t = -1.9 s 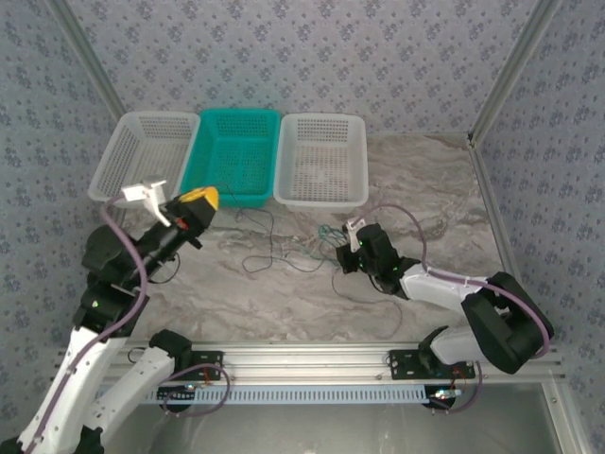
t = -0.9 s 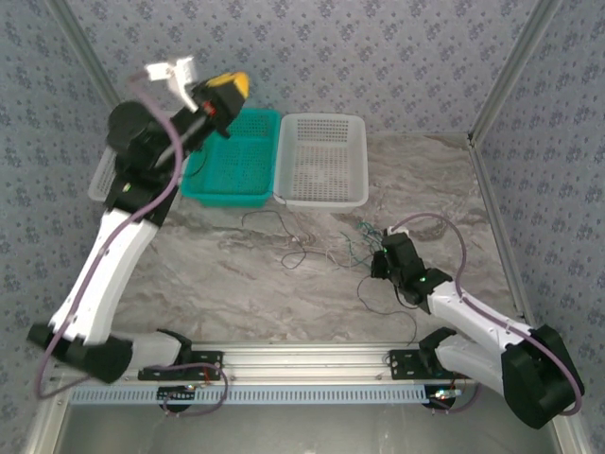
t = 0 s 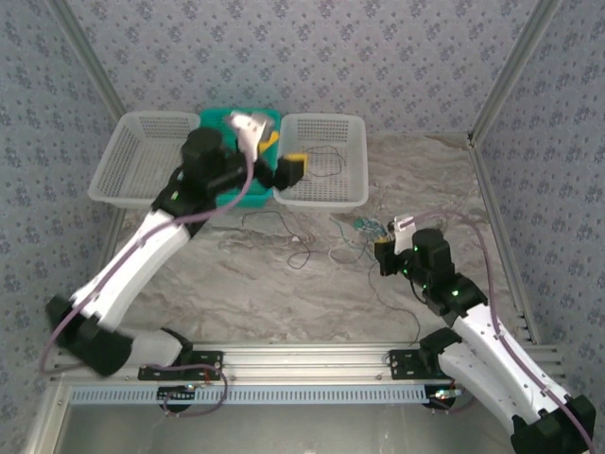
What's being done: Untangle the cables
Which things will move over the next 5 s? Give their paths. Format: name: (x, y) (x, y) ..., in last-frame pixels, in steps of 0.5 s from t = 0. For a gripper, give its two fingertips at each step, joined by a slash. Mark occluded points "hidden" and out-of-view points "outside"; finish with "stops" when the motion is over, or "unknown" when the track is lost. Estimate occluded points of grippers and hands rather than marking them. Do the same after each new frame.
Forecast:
thin black cable: (389, 293) (372, 278) (356, 263) (340, 248) (319, 256) (297, 264) (276, 272) (265, 271) (264, 264) (270, 254) (286, 258)
thin black cable: (288, 239) (297, 235) (306, 230) (315, 225) (302, 236) (288, 247) (275, 257) (269, 259) (260, 246) (244, 225) (239, 226)
thin green cable: (367, 230) (360, 208) (353, 187) (346, 166) (332, 196) (318, 227) (304, 257) (298, 262) (288, 255) (288, 236) (296, 226)
thin green cable: (363, 236) (350, 220) (338, 203) (325, 186) (317, 213) (309, 239) (301, 266) (286, 270) (279, 260) (278, 240) (283, 228)
thin white cable: (352, 245) (344, 230) (337, 215) (330, 201) (322, 217) (314, 234) (306, 251) (301, 256) (293, 250) (296, 236) (307, 232)
robot's left gripper: (278, 137)/(305, 156) (269, 227)/(290, 249) (304, 224)/(323, 249) (325, 205)/(336, 218) (315, 217)/(316, 218) (267, 199)/(268, 199) (287, 216)/(287, 216) (301, 230)/(301, 231) (274, 217)/(275, 218) (164, 191)/(165, 191) (163, 189)/(163, 188)
robot's right gripper: (376, 242)/(378, 242) (364, 195)/(366, 195) (350, 188)/(351, 189) (343, 186)/(344, 187) (378, 211)/(379, 213) (398, 240)/(403, 247) (319, 239)/(336, 229) (313, 274)/(320, 243) (304, 261)/(304, 260) (313, 245)/(314, 244) (340, 228)/(342, 227)

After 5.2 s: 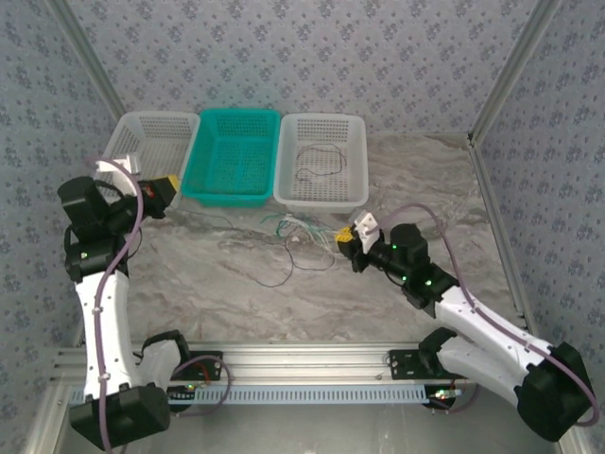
thin black cable: (291, 263) (288, 264) (288, 264) (307, 250) (354, 235) (429, 256) (444, 221) (404, 198) (354, 183) (323, 173) (323, 173)
thin black cable: (240, 228) (257, 250) (264, 259) (255, 245) (251, 236) (215, 254) (212, 257) (219, 257) (226, 256) (237, 260) (258, 248)
thin green cable: (297, 225) (298, 274) (303, 293) (311, 263) (316, 247) (263, 259) (243, 261) (242, 261) (243, 262) (255, 261) (272, 253)
thin green cable: (285, 226) (278, 272) (276, 290) (287, 260) (297, 246) (238, 266) (213, 268) (212, 268) (214, 268) (229, 270) (264, 267)
thin white cable: (311, 236) (304, 273) (302, 290) (305, 260) (307, 238) (253, 260) (232, 264) (231, 263) (232, 264) (245, 266) (272, 258)
robot's left gripper: (174, 178)/(175, 178) (243, 222)/(244, 222) (240, 229)/(240, 229) (222, 229)/(223, 229) (168, 228)/(169, 228) (149, 234)/(149, 233) (179, 236)/(180, 235) (218, 234)/(218, 234) (223, 233)/(223, 233) (226, 215)/(227, 216) (250, 194)/(251, 194)
robot's right gripper: (336, 236)/(337, 234) (309, 298)/(324, 281) (289, 260)/(309, 252) (318, 254)/(319, 254) (413, 228)/(414, 228) (493, 235)/(493, 236) (460, 175)/(460, 175) (417, 47)/(417, 47) (347, 117)/(347, 118) (334, 123)/(359, 129) (286, 249)/(307, 225)

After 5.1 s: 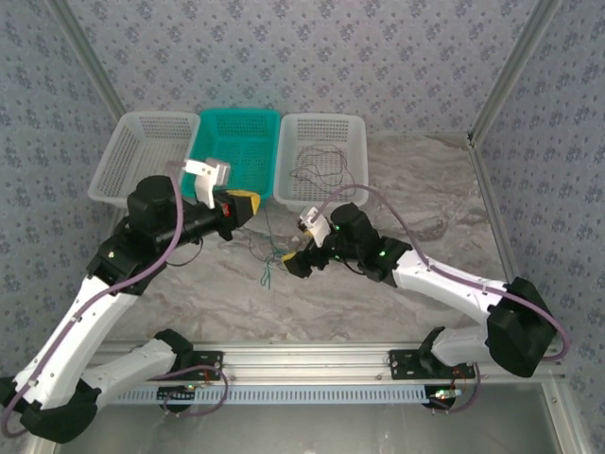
thin black cable: (262, 245) (260, 244) (239, 230) (285, 265) (310, 275) (315, 264) (317, 260) (319, 263) (321, 266) (317, 279) (313, 292)
thin green cable: (275, 251) (268, 253) (263, 248) (311, 259) (338, 259) (341, 256) (337, 252) (331, 246) (324, 239) (317, 248) (312, 264)
thin green cable: (271, 267) (262, 268) (266, 255) (301, 272) (318, 275) (324, 272) (323, 265) (318, 255) (313, 244) (306, 255) (303, 274)
thin white cable: (278, 255) (268, 259) (271, 252) (310, 266) (331, 268) (334, 266) (332, 261) (327, 253) (322, 244) (315, 253) (309, 267)
robot's left gripper: (257, 197)/(258, 197) (257, 195)/(257, 195) (185, 173)/(186, 173) (137, 144)/(138, 144) (168, 119)/(169, 119) (288, 248)/(297, 265) (318, 264)/(322, 270) (313, 224)/(313, 225) (311, 214)/(311, 214) (318, 225)/(319, 226) (320, 257)/(320, 258)
robot's right gripper: (284, 257)/(302, 232) (266, 276)/(270, 264) (274, 260)/(275, 259) (290, 264)/(291, 263) (325, 289)/(326, 288) (334, 277)/(335, 276) (335, 280)/(336, 278) (335, 280)/(337, 278) (323, 279)/(342, 261) (322, 257)/(333, 241) (319, 267)/(327, 253)

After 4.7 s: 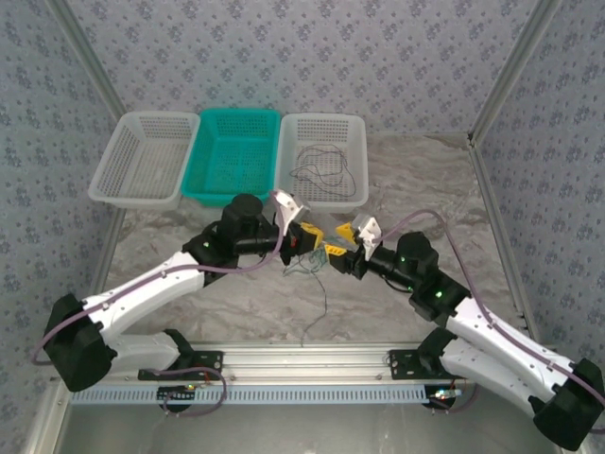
thin black cable: (314, 288) (310, 292) (295, 290) (275, 287) (255, 284) (258, 281) (260, 278) (260, 278) (254, 278) (261, 275) (267, 272)
thin green cable: (314, 256) (308, 263) (288, 258) (263, 252) (238, 246) (245, 245) (252, 244) (252, 244) (247, 241) (303, 244) (359, 247)
thin green cable: (303, 265) (299, 274) (282, 269) (260, 262) (238, 254) (252, 270) (267, 285) (267, 286) (261, 287) (306, 283) (351, 280)
thin white cable: (311, 260) (305, 266) (288, 262) (264, 255) (241, 249) (249, 253) (256, 257) (256, 257) (252, 256) (305, 258) (358, 260)
robot's left gripper: (322, 235)/(322, 236) (321, 258)/(321, 258) (290, 243)/(290, 243) (246, 238)/(247, 238) (265, 232)/(266, 232) (268, 248)/(269, 248) (242, 281)/(242, 281) (237, 284)/(237, 284) (227, 282)/(228, 282) (210, 269)/(211, 269) (212, 267)/(213, 266)
robot's right gripper: (325, 246)/(336, 231) (313, 267)/(319, 258) (295, 249)/(296, 248) (281, 256)/(282, 255) (309, 303)/(314, 296) (308, 264)/(321, 257) (276, 256)/(293, 257) (250, 273)/(269, 275) (258, 270)/(258, 270) (316, 234)/(317, 234) (435, 224)/(435, 224)

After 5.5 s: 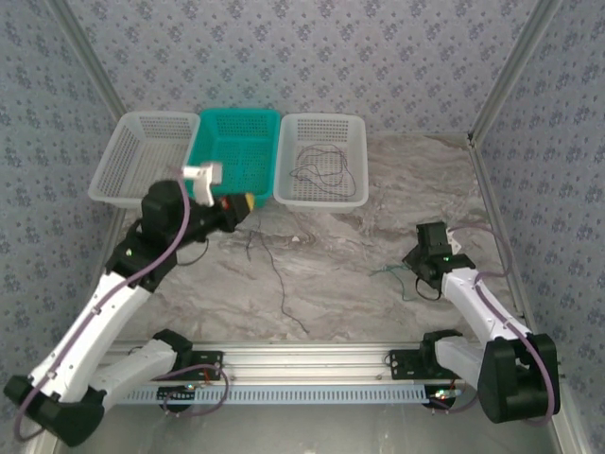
thin black cable: (274, 270) (300, 178) (312, 119) (305, 110) (305, 109) (314, 104) (322, 114) (319, 144) (317, 167) (318, 169) (319, 172)
thin green cable: (416, 251) (416, 251) (413, 251) (405, 252) stops
robot's left gripper: (251, 198)/(251, 198) (303, 73)/(304, 73) outside outside outside (298, 1)/(299, 2) (317, 55)/(318, 56) (317, 111)/(318, 111) (304, 109)/(324, 111) (314, 118)/(334, 130) (281, 196)/(299, 210)
robot's right gripper: (420, 262)/(420, 263) (418, 258)/(418, 259) (403, 256)/(410, 262) (368, 205)/(400, 212) (290, 201)/(315, 190) (287, 186)/(287, 185) (311, 122)/(312, 122) (316, 151)/(327, 149) (325, 141)/(345, 137) (412, 194)/(433, 206) (429, 239)/(444, 249)

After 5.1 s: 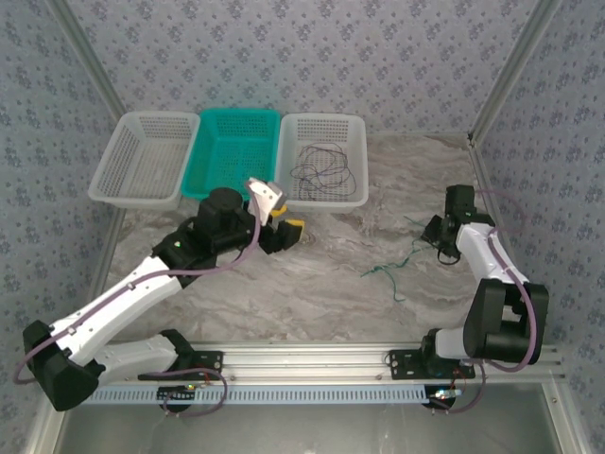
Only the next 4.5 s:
thin green cable: (404, 253) (402, 245) (357, 205) (342, 193) (350, 194) (357, 195) (360, 195) (343, 179) (321, 159) (223, 95)
thin green cable: (387, 277) (399, 274) (365, 249) (343, 246) (353, 247) (363, 248) (366, 250) (361, 260) (354, 271) (354, 271)
thin white cable: (406, 261) (403, 257) (367, 233) (353, 229) (353, 239) (353, 250) (354, 254) (357, 262) (361, 272) (361, 272)
robot's left gripper: (286, 208)/(303, 223) (302, 224)/(318, 240) (314, 220)/(329, 236) (342, 215)/(356, 229) (356, 206)/(356, 206) (364, 194)/(364, 194) (365, 191)/(365, 192) (348, 191)/(348, 192) (315, 156)/(315, 156) (224, 112)/(225, 112)
robot's right gripper: (430, 237)/(441, 244) (416, 215)/(416, 215) (376, 202)/(376, 202) (362, 196)/(362, 196) (360, 196)/(361, 196) (376, 215)/(398, 214) (362, 238)/(363, 238) (372, 235)/(390, 238) (370, 241)/(390, 245) (371, 242)/(390, 246)

